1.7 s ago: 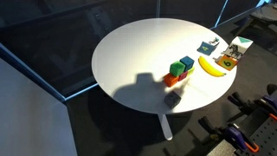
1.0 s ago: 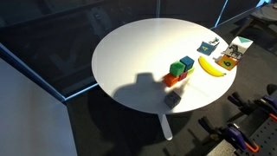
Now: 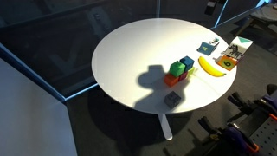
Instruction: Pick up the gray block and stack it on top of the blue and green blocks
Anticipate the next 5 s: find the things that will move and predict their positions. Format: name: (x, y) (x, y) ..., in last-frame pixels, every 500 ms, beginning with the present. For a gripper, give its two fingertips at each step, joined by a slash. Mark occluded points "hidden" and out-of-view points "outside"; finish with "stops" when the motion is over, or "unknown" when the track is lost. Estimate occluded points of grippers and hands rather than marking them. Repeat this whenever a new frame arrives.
gripper: (222, 5)/(210, 15) (220, 35)/(209, 47) (220, 52)/(209, 65) (212, 58)/(195, 70) (202, 66)/(185, 77) (197, 69)/(181, 80) (197, 69)/(181, 80) (189, 75)/(177, 90) (182, 83)/(172, 97) (182, 89)/(172, 102) (181, 93)/(169, 105)

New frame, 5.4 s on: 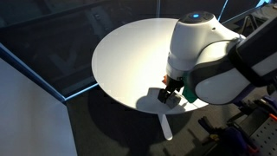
gray block: (172, 100) (172, 100) (172, 100) (172, 99) (173, 97) (175, 93) (181, 85) (186, 74) (187, 67) (187, 62) (186, 58)
gripper: (177, 91)/(164, 101) (177, 92)/(164, 102) (176, 95)/(166, 103) (174, 98)/(167, 104) (175, 95)/(168, 101) (177, 88)/(169, 95) (184, 81)/(176, 87) (190, 73)/(181, 77) (190, 62)/(181, 66) (189, 57)/(181, 61) (189, 56)/(182, 60)

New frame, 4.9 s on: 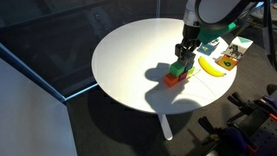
gripper: (189, 56)/(182, 60) (188, 57)/(181, 61) (188, 56)/(179, 61) (189, 54)/(176, 61) (188, 51)/(175, 58) (196, 50)/(182, 59) (210, 60)/(195, 69) (222, 58)/(205, 67) (228, 45)/(210, 54) (232, 38)/(214, 48) (233, 38)/(216, 49)

